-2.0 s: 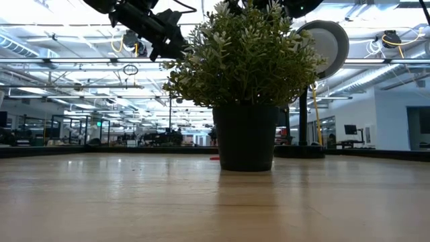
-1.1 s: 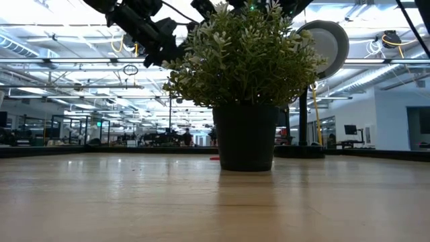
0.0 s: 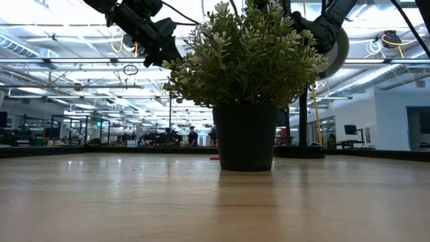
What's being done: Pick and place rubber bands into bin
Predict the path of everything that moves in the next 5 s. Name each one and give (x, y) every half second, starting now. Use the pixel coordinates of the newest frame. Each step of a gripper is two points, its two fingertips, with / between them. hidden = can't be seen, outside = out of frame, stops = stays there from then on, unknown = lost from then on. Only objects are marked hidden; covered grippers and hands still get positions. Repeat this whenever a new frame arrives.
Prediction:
robot's left gripper: (180, 70)/(184, 65) (180, 70)/(184, 65) (180, 70)/(184, 65) (179, 70)/(184, 66) (177, 71)/(182, 68) (177, 71)/(182, 68) (146, 93)/(147, 93) (145, 93)/(147, 93) (148, 93)/(149, 91) stops
robot's right gripper: (194, 77)/(201, 77) (190, 99)/(198, 98) (191, 121)/(199, 119) (198, 137)/(207, 135) (198, 141)/(206, 138) (206, 147)/(215, 146) (198, 130)/(207, 129) (196, 114)/(205, 113) (204, 132)/(215, 127) (200, 129)/(212, 126) (210, 141)/(222, 138)

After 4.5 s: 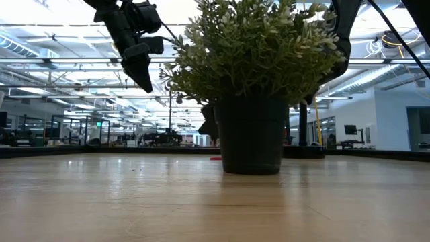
robot's left gripper: (150, 92)/(151, 90) (150, 92)/(151, 90) (150, 92)/(151, 90) (150, 92)/(152, 90) (150, 92)/(152, 90) (150, 92)/(152, 90) (150, 92)/(152, 90) (153, 90)/(154, 89) (156, 89)/(157, 87) (166, 82)/(166, 77) (197, 32)/(191, 23)
robot's right gripper: (200, 129)/(212, 126) (210, 141)/(222, 138) (218, 156)/(229, 154) (229, 170)/(238, 171) (234, 175)/(242, 174) (243, 181)/(246, 180) (245, 181)/(245, 181) (234, 146)/(234, 146) (234, 111)/(234, 111) (233, 58)/(233, 58) (228, 36)/(228, 36)

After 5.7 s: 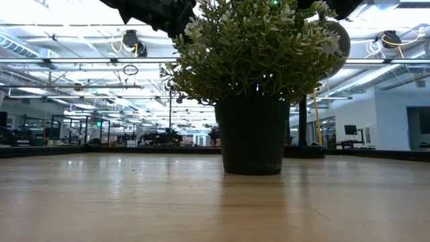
robot's left gripper: (212, 42)/(211, 34) (218, 32)/(217, 23) (217, 29)/(217, 28) (216, 30)/(216, 30) (190, 25)/(190, 25) (121, 0)/outside outside outside outside outside outside
robot's right gripper: (222, 28)/(222, 28) (222, 29)/(222, 29) (222, 31)/(222, 31) (221, 31)/(223, 31) (219, 39)/(227, 41) (220, 42)/(227, 42) (225, 51)/(232, 51) (227, 54)/(235, 54) (225, 51)/(233, 51) (217, 23)/(225, 22) (218, 23)/(225, 23)

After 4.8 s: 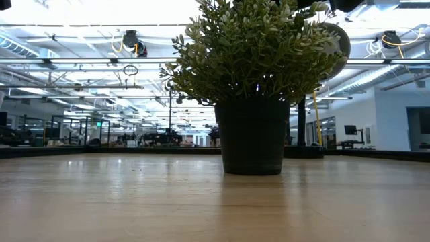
robot's left gripper: outside outside outside outside outside outside outside outside (116, 5)/outside (95, 14)/(96, 8) (93, 46)/(95, 40)
robot's right gripper: (218, 24)/(225, 23) (218, 24)/(225, 23) (218, 24)/(225, 23) (218, 24)/(225, 24) (218, 24)/(226, 24) (218, 19)/(226, 19) outside/(234, 2) outside outside (331, 3)/(322, 18) (358, 3)/(340, 20)

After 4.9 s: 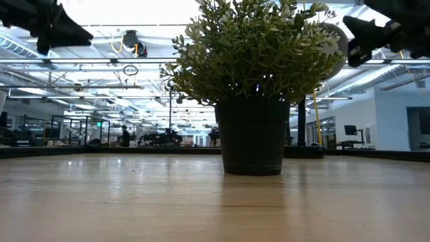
robot's left gripper: (94, 40)/(95, 34) (92, 68)/(95, 63) (92, 68)/(95, 63) (92, 67)/(95, 62) (104, 70)/(107, 65) (103, 87)/(107, 83) stops
robot's right gripper: (356, 0)/(338, 17) outside/(362, 3) (347, 31)/(335, 43) (342, 51)/(333, 62) (338, 58)/(330, 66) (340, 58)/(332, 66) (332, 68)/(328, 73) stops

